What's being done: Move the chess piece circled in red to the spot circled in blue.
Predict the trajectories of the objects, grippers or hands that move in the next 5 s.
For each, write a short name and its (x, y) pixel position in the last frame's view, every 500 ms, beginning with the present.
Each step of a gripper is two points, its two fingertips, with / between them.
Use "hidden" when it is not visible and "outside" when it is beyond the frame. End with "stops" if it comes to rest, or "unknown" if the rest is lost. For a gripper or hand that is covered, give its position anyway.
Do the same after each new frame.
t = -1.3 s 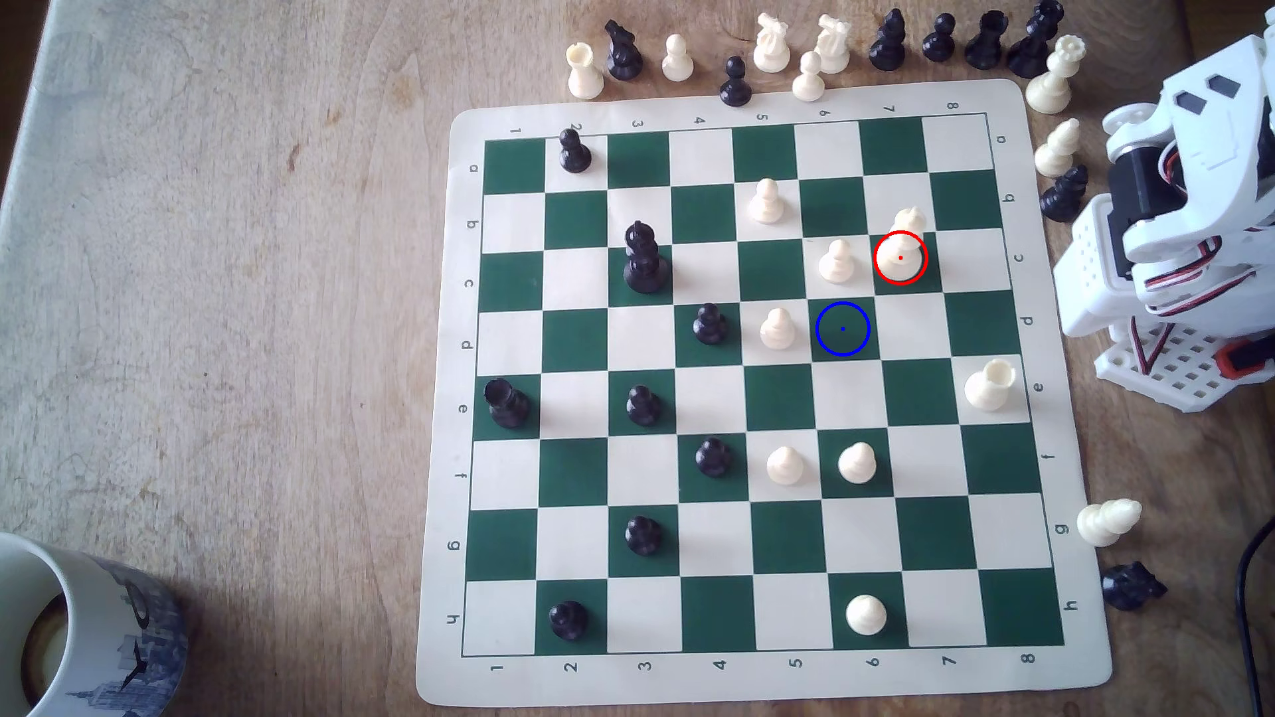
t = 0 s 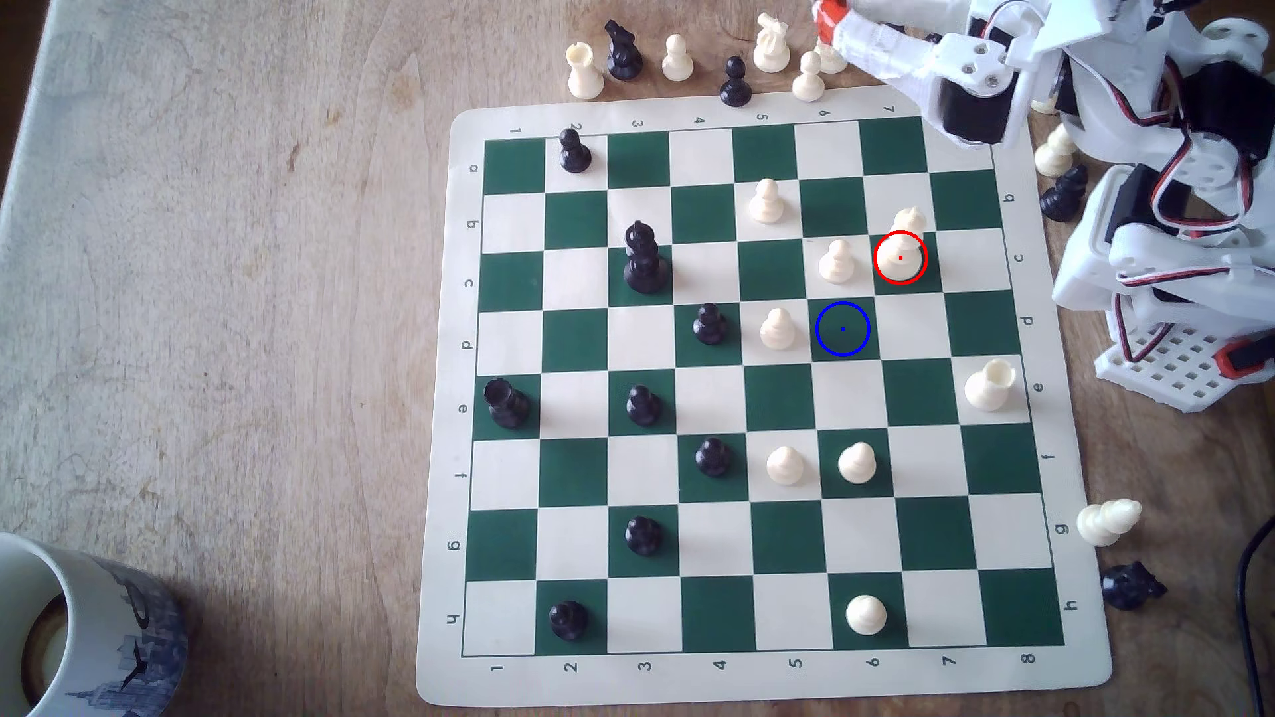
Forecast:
white chess king: (902, 247) (902, 247) (902, 247) (902, 247) (902, 247) (902, 247) (902, 247) (902, 247) (899, 254) (885, 276) (858, 305)
gripper: (803, 28)/(803, 28) (914, 120)/(914, 119) (931, 188)/(942, 169) (922, 194)/(942, 153) (909, 211)/(929, 170) (897, 239)/(911, 202) (897, 250)/(909, 216) (891, 249)/(896, 233) (899, 247)/(903, 235) (873, 301)/(875, 288) (835, 327)/(837, 314)

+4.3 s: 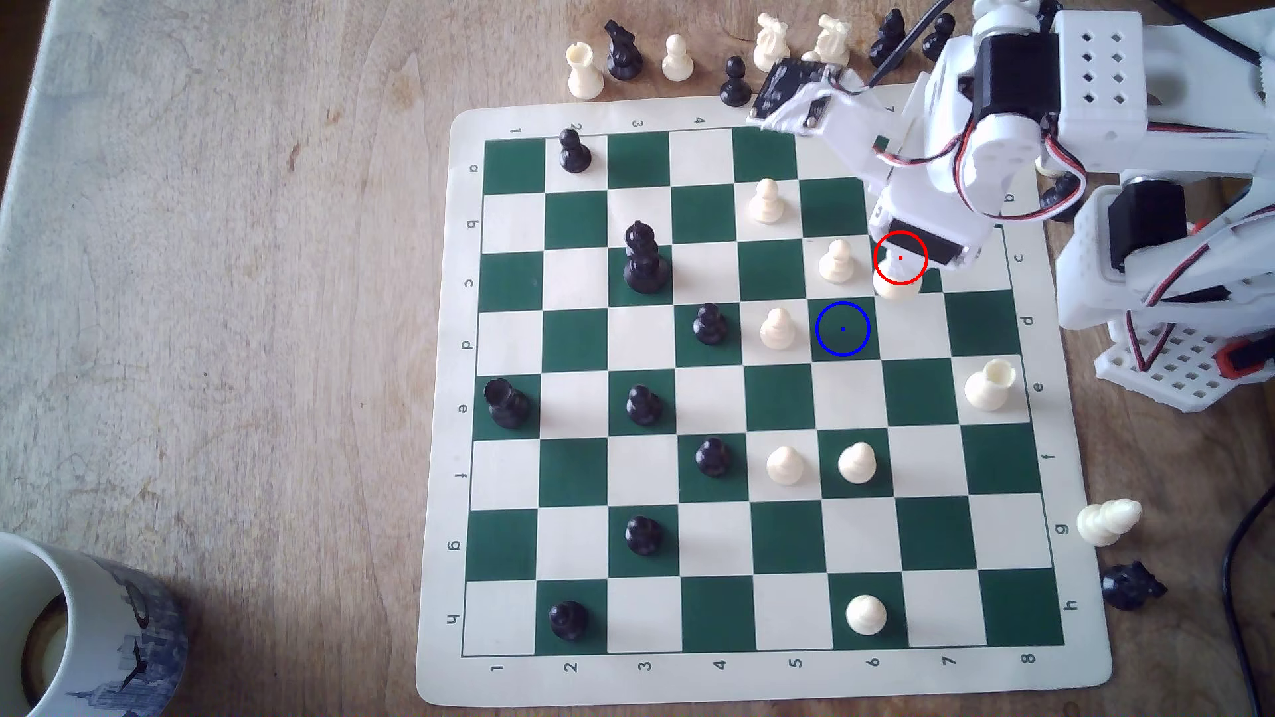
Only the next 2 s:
white chess king: (896, 265) (869, 294) (846, 317) stops
gripper: (892, 273)/(895, 260) (842, 318)/(844, 305) (832, 330)/(833, 317) (831, 324)/(836, 287) (848, 289)/(857, 244)

